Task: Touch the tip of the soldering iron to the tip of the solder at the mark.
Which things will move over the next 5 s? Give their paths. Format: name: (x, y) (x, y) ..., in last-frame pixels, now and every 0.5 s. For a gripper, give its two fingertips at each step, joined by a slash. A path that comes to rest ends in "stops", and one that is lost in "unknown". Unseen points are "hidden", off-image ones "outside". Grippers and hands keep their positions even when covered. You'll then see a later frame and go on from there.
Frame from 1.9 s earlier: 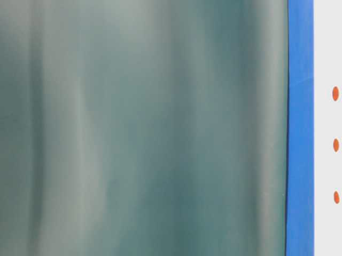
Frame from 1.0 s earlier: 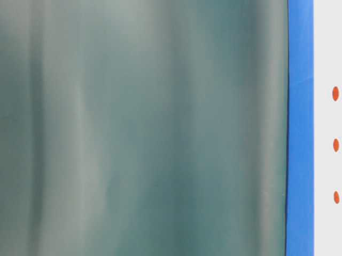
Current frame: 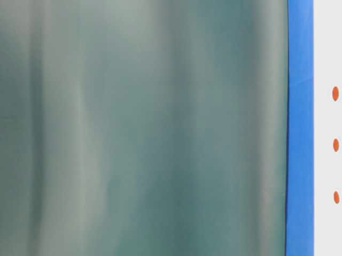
red-handled soldering iron: hidden hidden hidden (250, 15) (265, 54) (271, 59) (275, 59) (281, 59) (288, 88) (297, 101) (305, 107)
yellow solder wire: hidden hidden hidden (292, 226) (307, 231) (313, 233) (325, 233) (334, 230) stops
left gripper: outside outside outside outside outside outside (312, 255)/(309, 252) (319, 255)/(316, 253) stops
right gripper: outside outside outside outside (274, 28)/(268, 25) (278, 33)/(273, 29) (282, 33)/(276, 29) (288, 33)/(282, 29) (295, 63)/(289, 59) (304, 77)/(298, 73) (312, 83)/(306, 79)

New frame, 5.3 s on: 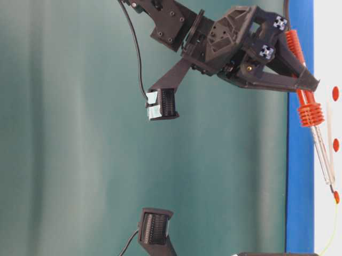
red-handled soldering iron: (309, 110) (309, 110) (309, 110) (309, 110) (309, 110) (309, 110) (309, 110) (296, 104) (268, 88) (262, 71) (259, 59)
yellow solder wire: (334, 230) (334, 230) (334, 230) (334, 230) (334, 230) (329, 231) (299, 236) (294, 239) (295, 234) (295, 218) (305, 206)
left gripper: (319, 255)/(316, 253) (319, 255)/(316, 253) (319, 255)/(316, 253) (319, 255)/(316, 253) (319, 255)/(316, 253) (319, 255)/(316, 253) outside outside outside (285, 237)/(282, 231) (303, 217)/(299, 210)
right gripper: (316, 86)/(310, 83) (316, 86)/(310, 83) (316, 86)/(310, 83) (316, 86)/(310, 83) (316, 86)/(310, 83) (316, 86)/(310, 83) (316, 86)/(310, 83) (303, 80)/(297, 77) (276, 64)/(270, 60) (271, 47)/(265, 43) (269, 34)/(263, 30)

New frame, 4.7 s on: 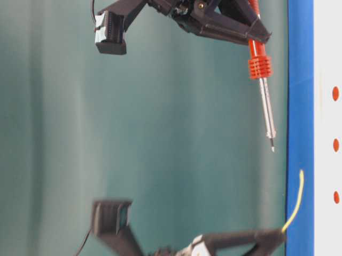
red-handled soldering iron: (259, 63) (261, 56) (265, 54) (279, 53) (297, 55) (309, 57) (309, 59) (311, 60) stops
yellow solder wire: (296, 211) (317, 200) (322, 198) (322, 198) (322, 198) (322, 199) stops
left gripper: (285, 237)/(282, 231) (318, 208)/(314, 201) (324, 206)/(321, 199) stops
right gripper: (268, 39)/(262, 35) (270, 31)/(264, 28) (273, 29)/(267, 25) (287, 28)/(281, 25) (303, 30)/(298, 26) (316, 32)/(310, 28) (317, 34)/(311, 30) (319, 35)/(313, 31) stops

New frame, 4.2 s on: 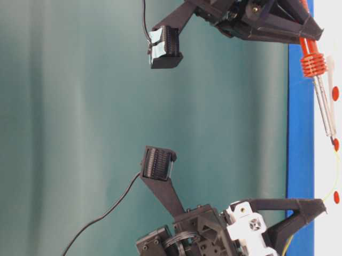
red-handled soldering iron: (313, 60) (313, 60) (313, 60) (313, 60) (313, 60) (308, 56) (285, 35) (262, 15) (262, 6) (278, 6) (294, 5)
yellow solder wire: (324, 201) (324, 200) (324, 200) (317, 202) (289, 214) (276, 225) (273, 210) (269, 194) (272, 186) (280, 182) (287, 178)
left gripper: (325, 207)/(322, 201) (326, 207)/(322, 200) (326, 207)/(322, 200) (318, 211)/(314, 204) (288, 226)/(284, 219) outside outside (269, 194)/(265, 188) (280, 185)/(277, 178) (300, 168)/(296, 162) (319, 152)/(315, 146)

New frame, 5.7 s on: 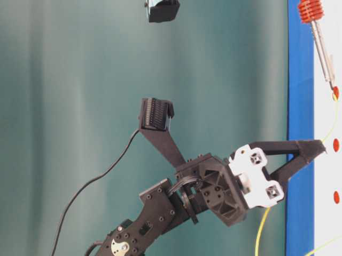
red-handled soldering iron: (311, 11) (312, 12) (316, 12) (316, 12) (316, 12) (315, 12) (315, 12) (309, 12) (276, 10) (248, 17) (235, 22)
yellow solder wire: (289, 179) (289, 179) (289, 179) (289, 179) (289, 179) (288, 179) (279, 181) (261, 184) (262, 191) (261, 191) (263, 198)
left gripper: (325, 148)/(321, 141) (325, 148)/(321, 141) (325, 149)/(321, 142) (325, 149)/(321, 142) (325, 149)/(322, 142) (324, 150)/(320, 143) (307, 158)/(303, 151) (266, 190)/(261, 183) (266, 197)/(261, 190) (264, 198)/(259, 190) outside

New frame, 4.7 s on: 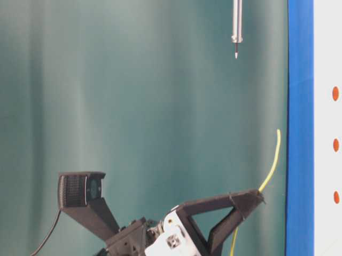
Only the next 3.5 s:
red-handled soldering iron: (237, 20) (233, 23) (258, 16) hidden hidden hidden hidden hidden
yellow solder wire: (260, 191) (265, 204) hidden hidden hidden hidden hidden hidden

